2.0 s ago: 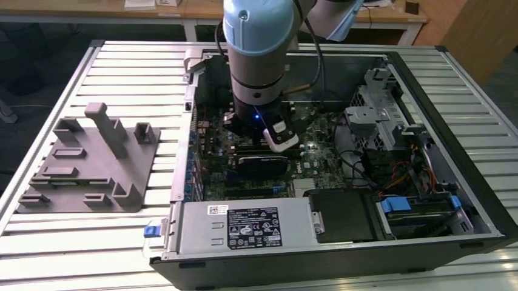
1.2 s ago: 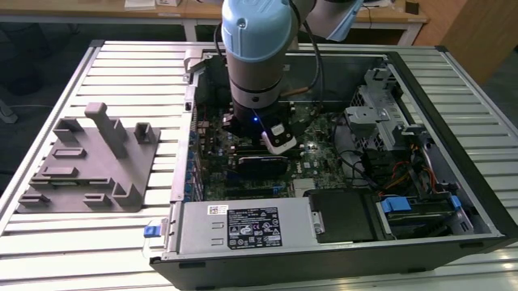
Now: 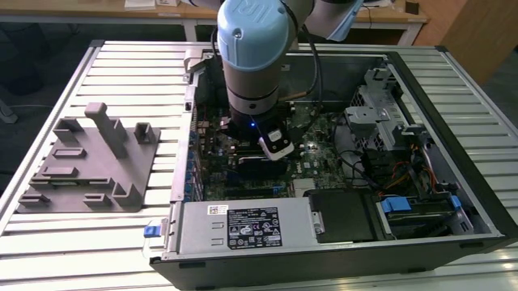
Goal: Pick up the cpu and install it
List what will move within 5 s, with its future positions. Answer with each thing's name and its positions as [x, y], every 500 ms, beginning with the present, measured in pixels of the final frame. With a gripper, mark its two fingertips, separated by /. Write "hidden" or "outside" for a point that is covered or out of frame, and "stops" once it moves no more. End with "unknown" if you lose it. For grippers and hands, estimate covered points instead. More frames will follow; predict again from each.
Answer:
gripper: [255, 152]/[255, 152] [253, 151]/[252, 151] [251, 150]/[251, 150] [251, 149]/[251, 149] [251, 149]/[251, 149] [251, 150]/[250, 150] [251, 150]/[250, 150] [251, 150]/[250, 150] [251, 147]/[251, 147] [251, 143]/[251, 143] [252, 141]/[252, 141]

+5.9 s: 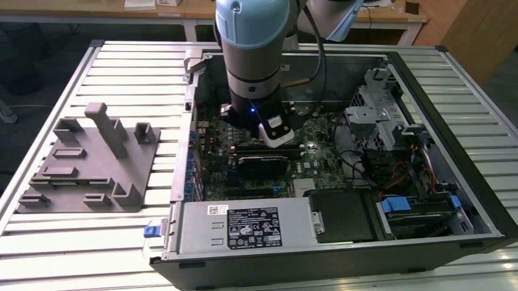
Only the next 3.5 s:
gripper: [257, 142]/[256, 142] [258, 140]/[258, 140] [259, 138]/[259, 138] [261, 137]/[261, 137] [264, 137]/[263, 137] [267, 136]/[266, 136] [270, 135]/[269, 135] [273, 134]/[273, 134]

